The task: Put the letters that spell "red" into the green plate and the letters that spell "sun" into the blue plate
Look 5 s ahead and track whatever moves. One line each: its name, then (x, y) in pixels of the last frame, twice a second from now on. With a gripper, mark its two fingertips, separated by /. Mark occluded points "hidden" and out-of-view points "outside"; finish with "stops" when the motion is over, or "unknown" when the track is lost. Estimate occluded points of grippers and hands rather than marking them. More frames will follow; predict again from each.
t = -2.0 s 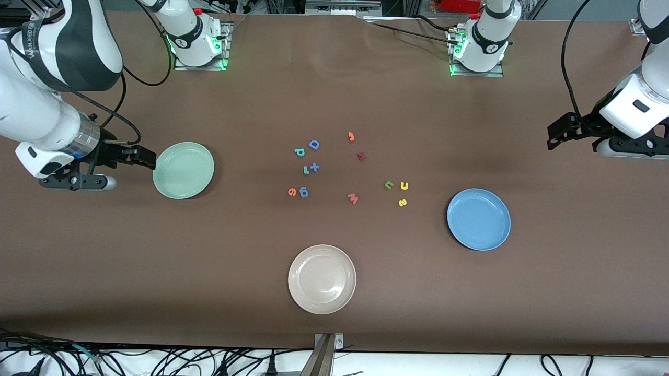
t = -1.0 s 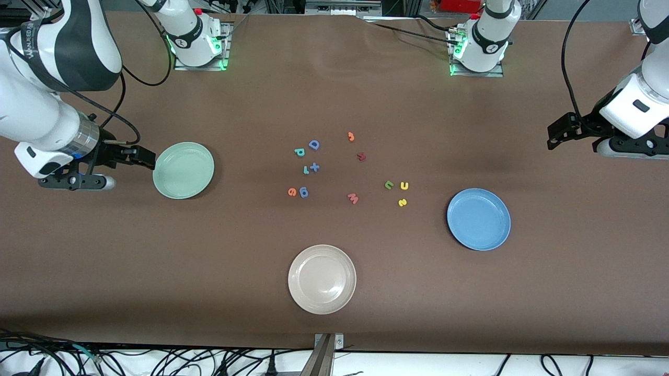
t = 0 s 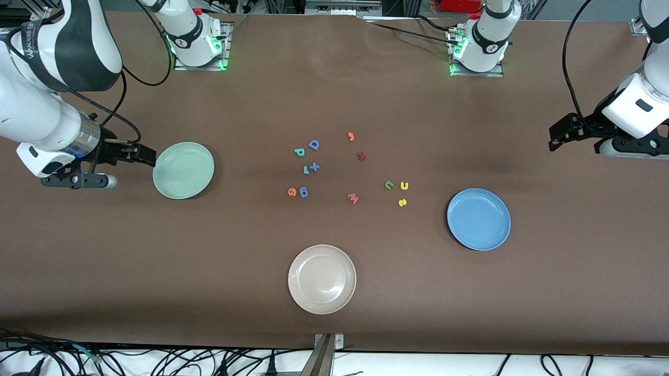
robot's left gripper: (552, 147)/(594, 149) (551, 147)/(593, 149) (544, 154)/(584, 157) (544, 156)/(584, 158) (542, 156)/(582, 158) (542, 156)/(582, 158) (542, 156)/(582, 158) (541, 157)/(581, 159) (542, 157)/(582, 159) (542, 157)/(581, 159) (510, 166)/(546, 169)
robot's right gripper: (117, 163)/(153, 164) (117, 163)/(153, 164) (117, 163)/(153, 163) (118, 161)/(153, 163) (118, 161)/(153, 163) (119, 159)/(154, 162) (119, 158)/(154, 161) (120, 157)/(154, 160) (120, 156)/(155, 160) (133, 154)/(166, 160) (182, 148)/(212, 158)

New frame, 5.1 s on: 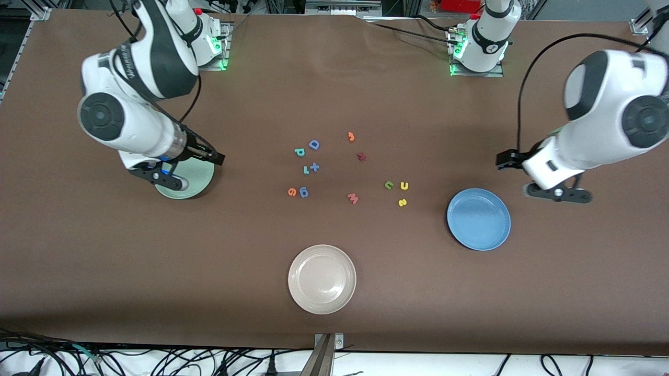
yellow letter u: (405, 186) hidden hidden hidden hidden hidden hidden hidden hidden (469, 213) (469, 213)
robot's left gripper: (500, 166)/(536, 171) (447, 180)/(479, 185) (404, 187)/(432, 189) (399, 186)/(423, 187) (398, 185)/(415, 186) (419, 186)/(427, 186) (476, 200)/(485, 201) (467, 207)/(486, 210) (420, 200)/(449, 199) (398, 209)/(424, 202) (391, 205)/(412, 200)
robot's right gripper: (189, 148)/(219, 160) (243, 154)/(267, 168) (268, 170)/(289, 184) (277, 180)/(298, 191) (280, 183)/(298, 191) (277, 188)/(297, 193) (280, 192)/(300, 194) (279, 192)/(300, 194) (273, 192)/(294, 193) stops

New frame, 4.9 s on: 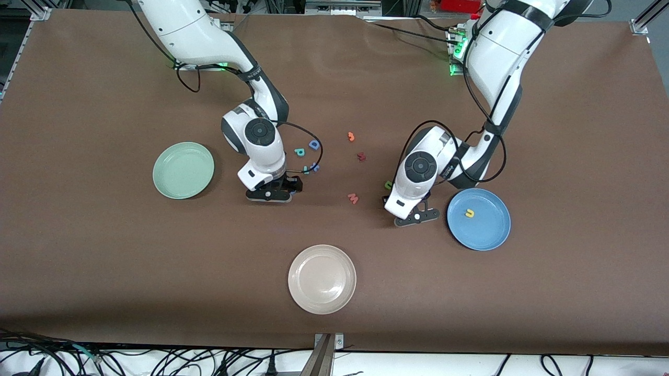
robot's left gripper: (391, 206)/(414, 200) (399, 204)/(407, 202) (436, 202)/(445, 201) (470, 210)/(481, 210) (446, 208)/(476, 206) (406, 195)/(433, 185) (383, 196)/(403, 178) (378, 191)/(396, 173) (382, 188)/(391, 180) (393, 185)/(398, 180) (442, 198)/(450, 194)
robot's right gripper: (268, 192)/(289, 193) (271, 194)/(292, 196) (276, 195)/(297, 197) (275, 195)/(297, 197) (270, 193)/(292, 195) (272, 193)/(291, 195) (275, 194)/(289, 196) (278, 195)/(286, 196) (271, 195)/(279, 196) (221, 186)/(230, 186) (166, 178)/(176, 177)

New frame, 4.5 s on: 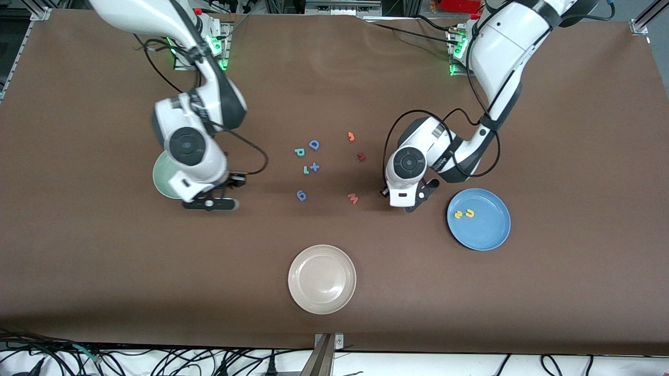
robot's left gripper: (393, 185)/(398, 180) (441, 197)/(448, 193) (483, 216)/(491, 214) (488, 227)/(510, 227) (488, 222)/(522, 221) (513, 189)/(553, 190) (540, 169)/(582, 175) (547, 141)/(591, 147) (540, 143)/(582, 149) stops
robot's right gripper: (222, 186)/(231, 186) (166, 178)/(176, 177) (171, 169)/(179, 167) (174, 165)/(183, 163) (166, 168)/(192, 165) (208, 160)/(235, 163) (253, 142)/(277, 151) (281, 135)/(302, 149) (288, 136)/(308, 150) (287, 139)/(305, 152) (286, 143)/(304, 155)

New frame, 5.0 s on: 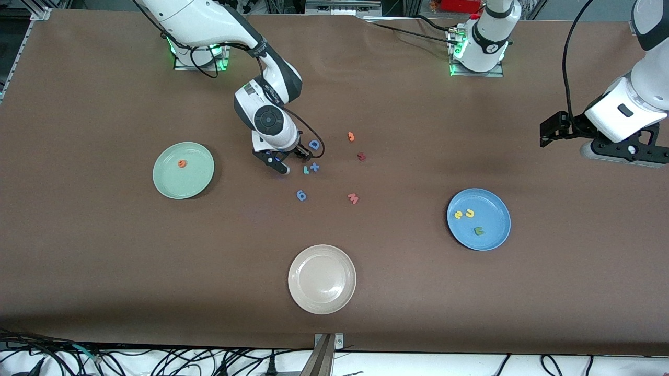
robot's right gripper: (286, 143)/(304, 155) (287, 144)/(304, 156) (293, 146)/(304, 156) (296, 149)/(303, 155) (292, 149)/(299, 155) (240, 155)/(249, 161) (190, 164)/(200, 167) (187, 161)/(202, 164) (206, 162)/(232, 171) (264, 162)/(286, 174) (288, 165)/(302, 173)

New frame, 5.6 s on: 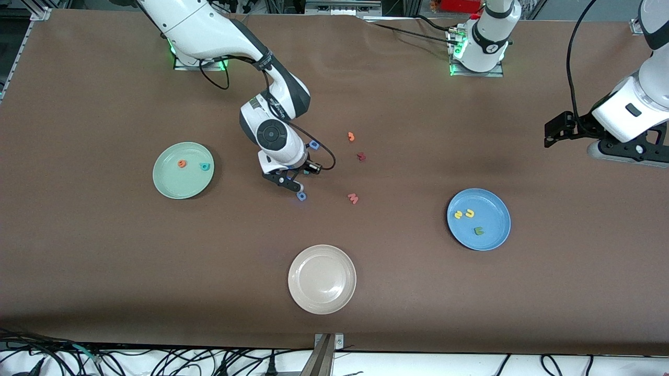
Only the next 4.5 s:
teal letter r: (305, 170) (305, 170) hidden hidden hidden hidden hidden hidden hidden (195, 157)
robot's left gripper: (547, 143)/(589, 149) (548, 143)/(590, 149) (549, 143)/(592, 149) (551, 144)/(593, 149) (549, 144)/(591, 149) (565, 137)/(611, 141) (576, 129)/(623, 133) stops
robot's right gripper: (300, 164)/(313, 170) (297, 167)/(311, 172) (296, 168)/(310, 172) (300, 169)/(307, 172) (301, 170)/(306, 172) (267, 172)/(272, 174) (206, 167)/(212, 169) (182, 154)/(187, 155) (185, 152)/(196, 153) (159, 156)/(188, 158)

